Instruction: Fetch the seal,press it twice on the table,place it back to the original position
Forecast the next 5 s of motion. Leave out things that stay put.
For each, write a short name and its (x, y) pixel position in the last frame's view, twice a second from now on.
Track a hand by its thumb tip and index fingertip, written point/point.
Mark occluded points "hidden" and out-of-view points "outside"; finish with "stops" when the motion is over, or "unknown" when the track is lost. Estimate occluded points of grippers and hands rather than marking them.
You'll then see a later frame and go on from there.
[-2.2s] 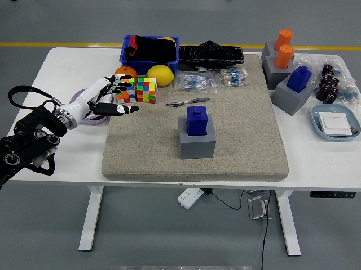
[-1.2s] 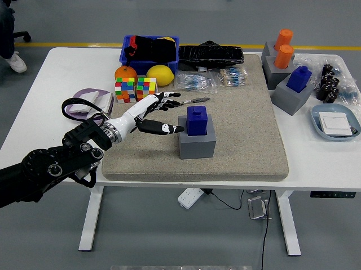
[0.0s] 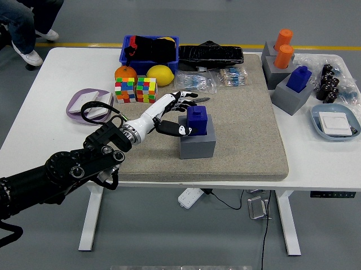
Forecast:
dark blue square seal: (197, 121) (197, 121) (197, 121) (197, 120) (197, 118) (191, 103) (162, 93) (137, 103) (130, 115) (128, 121) (133, 110)
black and white robot hand: (198, 130)/(197, 95) (202, 132)/(201, 97) (203, 132)/(203, 98) (202, 129)/(202, 96) (203, 124)/(202, 92) (197, 108)/(192, 75) (168, 97)/(159, 65) (144, 106)/(135, 78) (138, 118)/(128, 91) (136, 125)/(126, 99) (140, 114)/(130, 88)

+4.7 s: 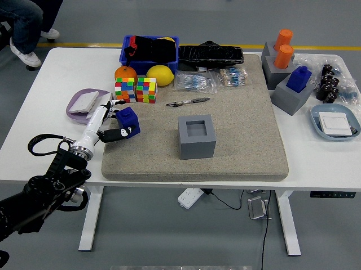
dark blue square seal: (128, 123) (136, 101) (189, 105) (202, 110) (201, 114) (197, 118) (197, 120) (199, 122) stops
black and white robot hand: (135, 127)/(125, 102) (144, 106)/(133, 79) (195, 112)/(192, 79) (208, 118)/(209, 84) (206, 121)/(206, 90) (203, 124)/(203, 93) (203, 127)/(203, 97) (204, 130)/(205, 100) (203, 132)/(205, 101) (200, 134)/(202, 98) (202, 136)/(203, 92)

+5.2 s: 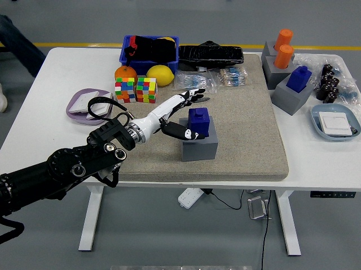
black and white robot hand: (204, 137)/(205, 90) (201, 95)/(191, 58) (147, 54)/(129, 22) (75, 61)/(45, 35) (47, 69)/(14, 43) (45, 68)/(11, 42) (46, 65)/(12, 37) (47, 62)/(13, 35) (48, 59)/(14, 32) (50, 56)/(16, 29) (51, 57)/(18, 30)

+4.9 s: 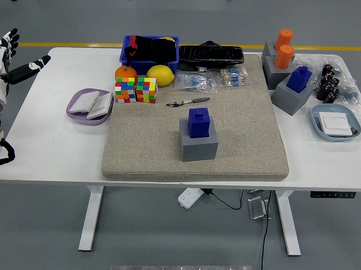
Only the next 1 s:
black and white robot hand: (50, 57)/(17, 29) (52, 57)/(20, 31) (53, 61)/(21, 35)

